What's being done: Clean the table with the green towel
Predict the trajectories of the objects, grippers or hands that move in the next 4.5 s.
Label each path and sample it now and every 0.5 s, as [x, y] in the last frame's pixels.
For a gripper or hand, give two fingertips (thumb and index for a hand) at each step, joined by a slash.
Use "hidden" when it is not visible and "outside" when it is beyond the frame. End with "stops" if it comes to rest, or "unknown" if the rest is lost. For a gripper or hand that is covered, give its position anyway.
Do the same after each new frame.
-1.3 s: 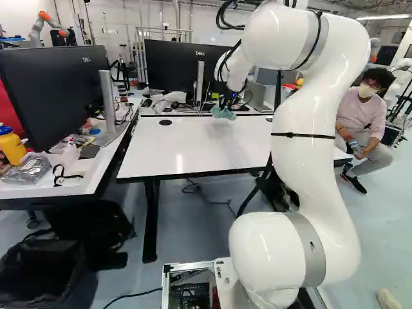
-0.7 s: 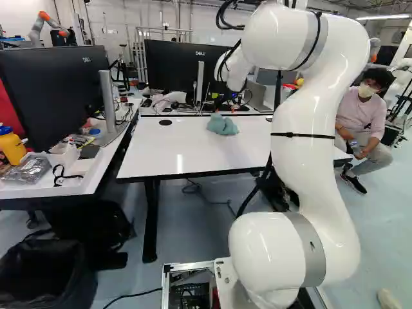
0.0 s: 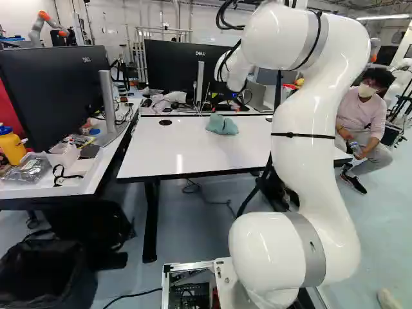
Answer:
human hand on the left: [353, 138]/[351, 142] [353, 138]/[351, 142] [354, 138]/[351, 142] outside outside outside [342, 127]/[341, 131] [352, 135]/[351, 140] stops
robot's right gripper: [214, 110]/[235, 111] [214, 111]/[235, 112] [213, 112]/[234, 113] [212, 114]/[234, 115] [211, 119]/[234, 120] [211, 126]/[235, 126] [211, 132]/[237, 133] [211, 138]/[238, 138] [211, 141]/[239, 141] [211, 141]/[239, 141]

